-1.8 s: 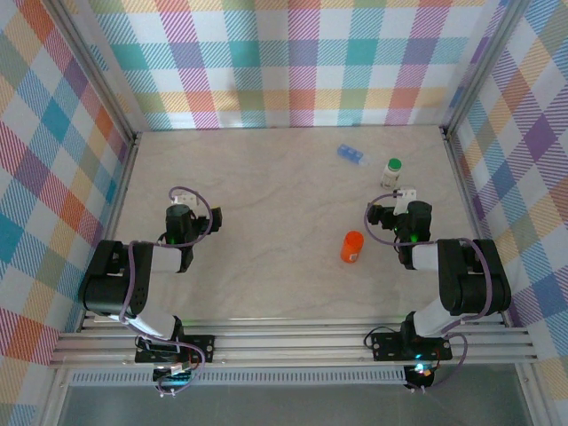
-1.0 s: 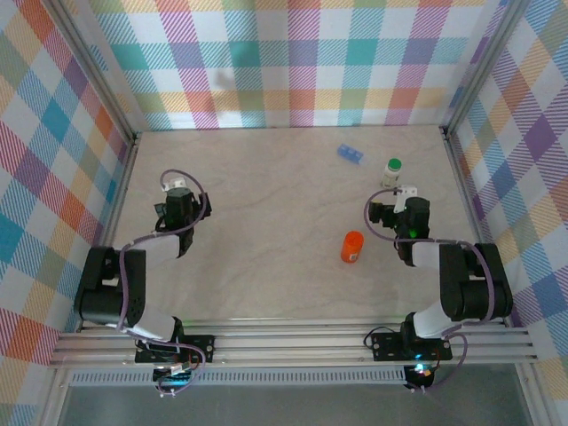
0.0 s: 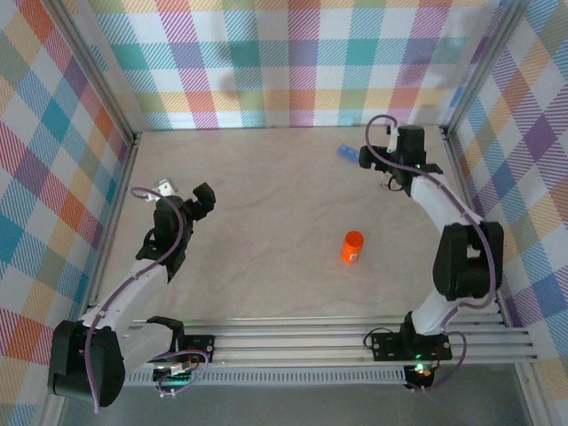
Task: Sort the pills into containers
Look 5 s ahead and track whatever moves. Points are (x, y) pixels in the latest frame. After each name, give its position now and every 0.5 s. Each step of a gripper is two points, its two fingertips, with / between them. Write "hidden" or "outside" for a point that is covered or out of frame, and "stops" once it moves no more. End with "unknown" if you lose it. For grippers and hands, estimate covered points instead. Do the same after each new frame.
blue pill organizer: (353, 155) (353, 155) (353, 155) (353, 155) (349, 155) (319, 158) (290, 162) (266, 164) stops
robot's left gripper: (177, 202)/(204, 187) (191, 222)/(217, 209) (202, 224)/(227, 212) (204, 225)/(230, 213) (208, 226)/(233, 214) (208, 225)/(233, 213) (204, 218)/(230, 206) (235, 173)/(261, 169) (249, 171)/(273, 177) (253, 170)/(271, 176) (257, 171)/(266, 175)
robot's right gripper: (366, 153)/(396, 156) (352, 138)/(378, 129) (342, 156)/(362, 143) (345, 165)/(365, 151) (336, 171)/(349, 159) (333, 171)/(339, 165) (320, 153)/(330, 144) (326, 187)/(343, 180) (330, 203)/(347, 196) stops

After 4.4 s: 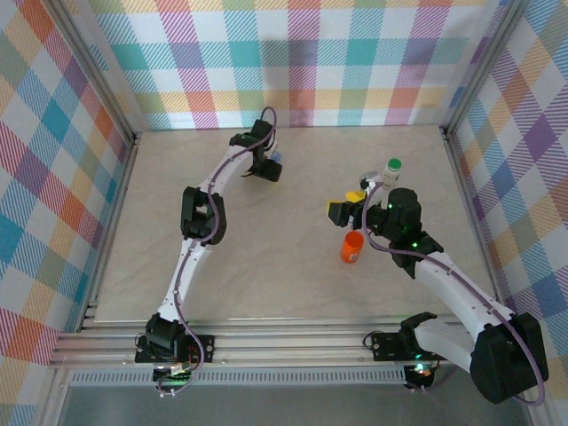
blue pill organizer: (266, 164) (265, 163) hidden hidden hidden hidden (280, 223) stops
robot's left gripper: (252, 170)/(272, 176) (257, 171)/(266, 175) (244, 184)/(254, 185) (255, 218)/(267, 217) (269, 233)/(280, 231) (271, 231)/(291, 228) (257, 210)/(281, 206) (190, 224)/(220, 215) (188, 232)/(218, 224) stops
robot's right gripper: (328, 202)/(345, 195) (328, 201)/(345, 194) (329, 201)/(347, 195) (332, 200)/(351, 196) (333, 201)/(352, 197) (332, 201)/(352, 198) (327, 200)/(346, 199) (286, 214)/(303, 209) (274, 228)/(290, 221) (276, 228)/(291, 221) (276, 232)/(289, 224)

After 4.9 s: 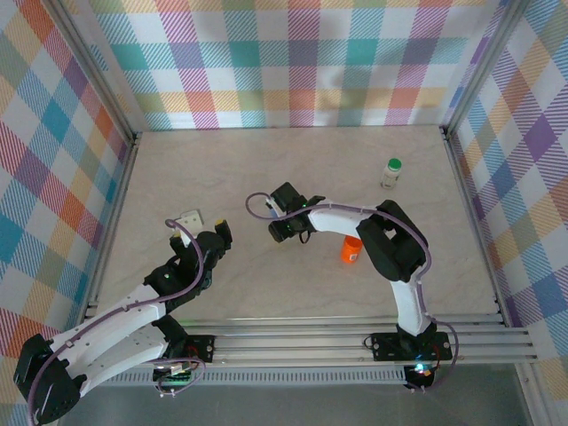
blue pill organizer: (280, 223) (281, 225) (280, 216) (300, 208) (315, 202) (313, 203) (312, 204) (310, 206) (311, 203) (311, 201) (309, 207)
robot's left gripper: (187, 231)/(217, 222) (188, 231)/(219, 222) (207, 202)/(239, 203) (266, 159)/(281, 189) (288, 186)/(291, 216) (296, 188)/(299, 216) (298, 195)/(299, 219) (300, 199)/(301, 216) (298, 195)/(298, 208) (296, 187)/(298, 201) (293, 172)/(297, 187)
robot's right gripper: (276, 232)/(289, 224) (281, 233)/(289, 226) (289, 225)/(293, 214) (322, 208)/(323, 194) (324, 210)/(324, 197) (322, 212)/(322, 198) (322, 214)/(322, 200) (320, 215)/(320, 202) (318, 212)/(318, 198) (320, 210)/(320, 196) (317, 217)/(316, 204)

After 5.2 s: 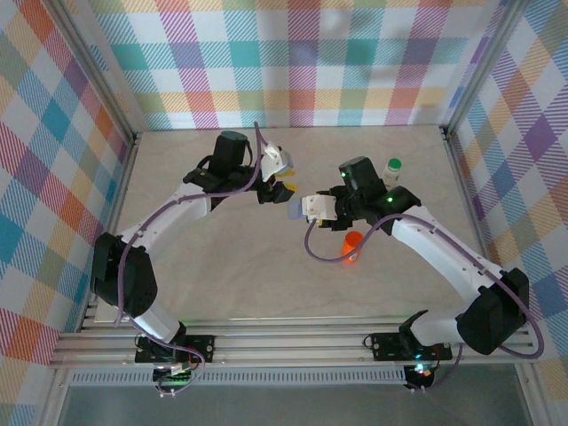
orange pill bottle: (352, 247) (352, 247) (352, 247) (352, 247) (352, 247) (352, 247) (352, 247) (352, 247) (352, 247) (352, 247) (346, 237)
robot's left gripper: (293, 174)/(297, 189) (281, 175)/(289, 190) (245, 199)/(263, 211) (160, 218)/(192, 207) (141, 231)/(173, 216) (142, 233)/(174, 216) (142, 230)/(173, 215) (160, 233)/(191, 223) (179, 229)/(209, 220) stops
robot's right gripper: (317, 217)/(316, 204) (314, 220)/(313, 207) (306, 213)/(305, 201) (302, 208)/(301, 198) (304, 214)/(302, 204) (311, 206)/(310, 185) (307, 177)/(324, 147) (331, 187)/(362, 175) (335, 221)/(365, 215) (339, 243)/(366, 238) (340, 244)/(356, 241)

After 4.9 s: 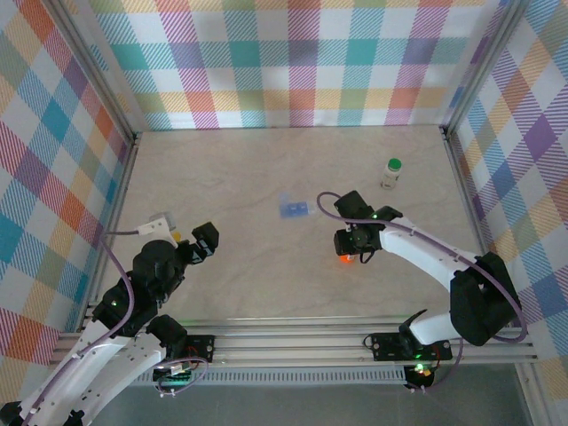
orange pill bottle: (351, 247) (326, 198) (304, 190) (293, 197) (289, 199) (286, 199) (284, 199) (281, 190) (275, 177) stops
robot's left gripper: (180, 233)/(210, 223) (191, 210)/(224, 203) (250, 189)/(276, 208) (281, 191)/(296, 217) (286, 195)/(297, 219) (289, 196)/(298, 217) (291, 198)/(298, 215) (286, 194)/(294, 210) (270, 173)/(284, 183) (273, 174)/(286, 184) (274, 177)/(287, 187)
robot's right gripper: (342, 247)/(357, 244) (321, 201)/(335, 196) (301, 190)/(314, 184) (293, 197)/(305, 190) (286, 201)/(296, 197) (288, 200)/(298, 195) (287, 201)/(297, 196) (296, 193)/(312, 187) (283, 159)/(302, 159) (266, 156)/(285, 156) (270, 162)/(274, 161)

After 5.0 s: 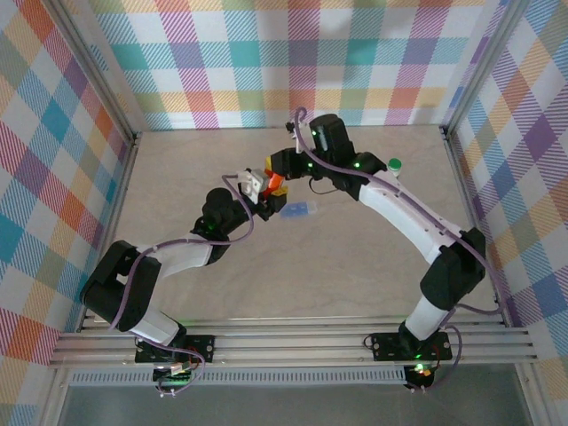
orange pill bottle: (273, 178) (277, 201) (276, 201) (266, 184) (264, 180) (270, 190) (275, 199) (279, 206) (275, 198) (270, 188) (268, 183)
robot's left gripper: (274, 177)/(287, 187) (287, 199)/(290, 218) (283, 201)/(287, 219) (268, 181)/(280, 195) (263, 180)/(277, 192) (264, 181)/(278, 193) (281, 200)/(288, 217) (284, 205)/(289, 223) (279, 195)/(287, 211) (269, 183)/(281, 197) (265, 181)/(278, 193)
robot's right gripper: (270, 163)/(274, 162) (280, 203)/(279, 191) (284, 212)/(283, 177) (260, 152)/(284, 144) (257, 160)/(279, 156) (259, 166)/(273, 163) (276, 204)/(277, 189) (285, 210)/(285, 180) (285, 202)/(291, 169) (264, 165)/(286, 159) (260, 170)/(277, 167)

